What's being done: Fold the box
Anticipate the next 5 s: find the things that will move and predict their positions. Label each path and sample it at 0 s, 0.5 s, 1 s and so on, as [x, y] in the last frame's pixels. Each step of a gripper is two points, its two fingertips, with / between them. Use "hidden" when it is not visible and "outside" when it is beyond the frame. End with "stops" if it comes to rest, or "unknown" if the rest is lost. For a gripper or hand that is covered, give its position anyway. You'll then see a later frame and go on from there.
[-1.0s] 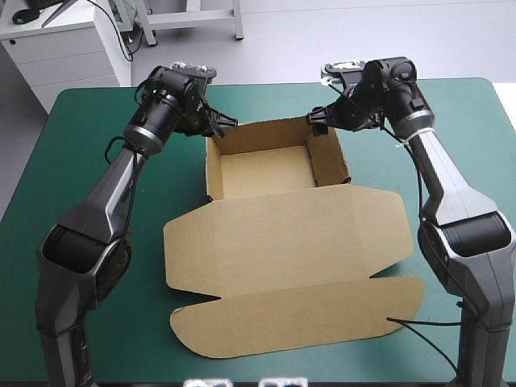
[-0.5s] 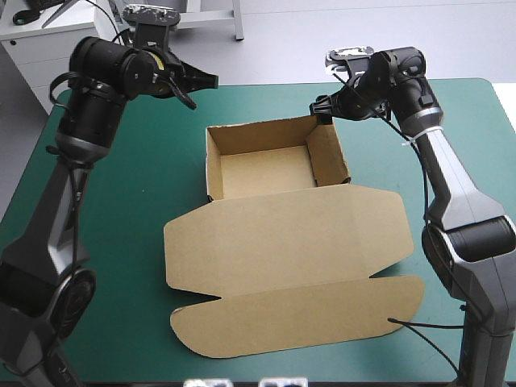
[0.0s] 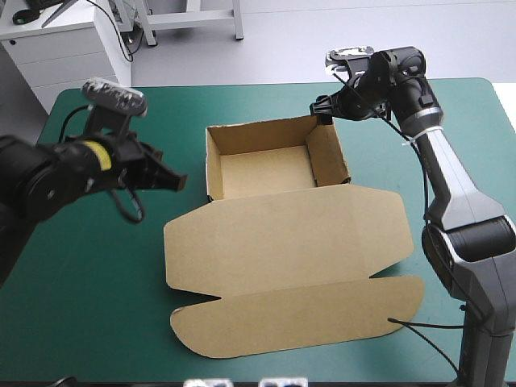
open cardboard box: [289, 239] [289, 239] [289, 239] [304, 233] [355, 207] [407, 181] [423, 177] [420, 180] stops
left gripper: [182, 182]/[160, 155] [124, 311]/[116, 257] [114, 364]/[109, 300] [116, 367]/[111, 301] [116, 366]/[112, 301] [117, 365]/[112, 300] [117, 365]/[112, 300] [117, 365]/[112, 300] [117, 365]/[112, 300] [118, 365]/[114, 301] [123, 364]/[119, 301]
right gripper: [322, 123]/[343, 117] [322, 154]/[357, 149] [328, 177]/[356, 174] [352, 174]/[358, 172] [413, 158]/[419, 157] [473, 142]/[479, 142] [489, 145]/[496, 145] [482, 110]/[505, 115] [452, 102]/[472, 105] [397, 234]/[406, 190] [397, 316]/[414, 258]

